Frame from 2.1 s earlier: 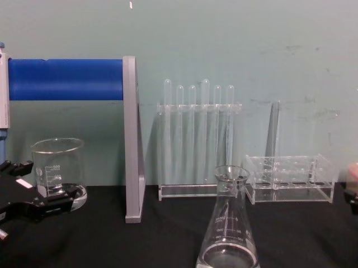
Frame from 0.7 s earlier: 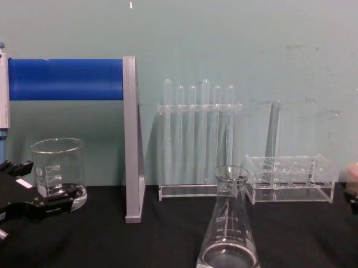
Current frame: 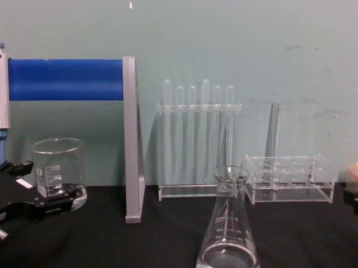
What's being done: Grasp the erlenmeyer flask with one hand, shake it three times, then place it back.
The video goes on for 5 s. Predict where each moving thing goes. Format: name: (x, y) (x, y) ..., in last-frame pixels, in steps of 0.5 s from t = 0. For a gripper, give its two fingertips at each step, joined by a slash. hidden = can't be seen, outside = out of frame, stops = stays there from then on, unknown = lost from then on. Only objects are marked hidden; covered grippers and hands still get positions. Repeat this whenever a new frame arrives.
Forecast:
glass erlenmeyer flask: (229, 227) (229, 227) (229, 227) (229, 227) (229, 227) (229, 227) (229, 227) (234, 223) (245, 207) (259, 183) (262, 180)
robot's right gripper: (348, 192)/outside (321, 205)/outside (268, 219)/(305, 196) (225, 211)/(263, 187) (203, 196)/(241, 175) (199, 193)/(238, 173) (203, 192)/(234, 176) (210, 188)/(228, 179) (225, 159)/(243, 151) (242, 133)/(260, 126) (243, 133)/(262, 126)

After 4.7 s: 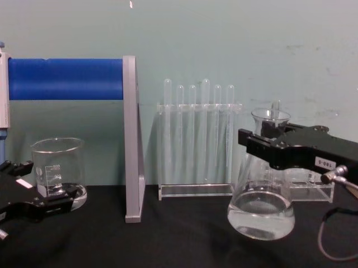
glass erlenmeyer flask: (263, 179) (261, 181) (220, 198) (185, 213) (190, 215) (243, 193) (265, 186) (287, 179) (250, 185) (201, 202) (198, 205)
robot's right gripper: (243, 132)/(262, 125) (240, 135)/(259, 128) (203, 147)/(222, 138) (152, 163)/(173, 152) (158, 165)/(178, 153) (232, 145)/(250, 137) (288, 135)/(306, 129) (278, 135)/(296, 129) (230, 136)/(249, 129) (173, 152)/(193, 142) (144, 166)/(164, 153)

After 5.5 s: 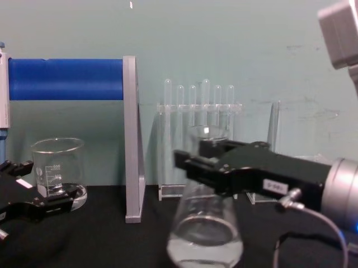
glass erlenmeyer flask: (206, 204) (228, 195) (250, 187) (272, 178) (219, 192) (182, 210) (212, 197) (243, 183) (263, 174) (269, 172) (276, 170)
robot's right gripper: (180, 153)/(199, 144) (248, 135)/(266, 129) (290, 129)/(309, 123) (254, 133)/(273, 127) (194, 143)/(213, 135) (153, 161)/(174, 150) (151, 161)/(171, 150) (205, 138)/(224, 130) (258, 125)/(276, 119) (283, 124)/(302, 118) (256, 126)/(275, 120)

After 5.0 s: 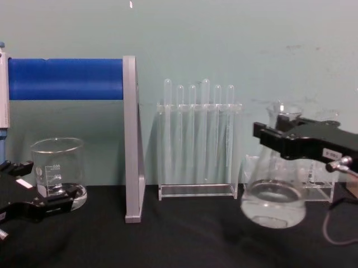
glass erlenmeyer flask: (276, 170) (259, 179) (245, 189) (241, 205) (237, 219) (236, 223) (236, 227) (236, 229) stops
robot's right gripper: (256, 126)/(275, 120) (230, 132)/(249, 125) (225, 143)/(243, 137) (218, 164)/(236, 157) (214, 179)/(232, 172) (213, 186)/(232, 178) (213, 189)/(231, 181) (213, 189)/(231, 181) (206, 192)/(238, 178) (202, 194)/(243, 176) (224, 207)/(263, 188)

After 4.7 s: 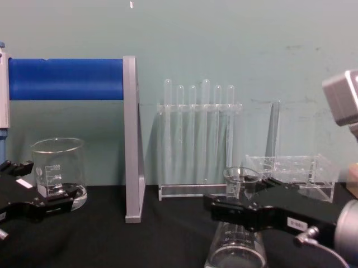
robot's right gripper: (206, 197)/(246, 180) (243, 215)/(282, 194) (310, 203)/(351, 186) (316, 175)/outside (310, 172)/(356, 151) stops

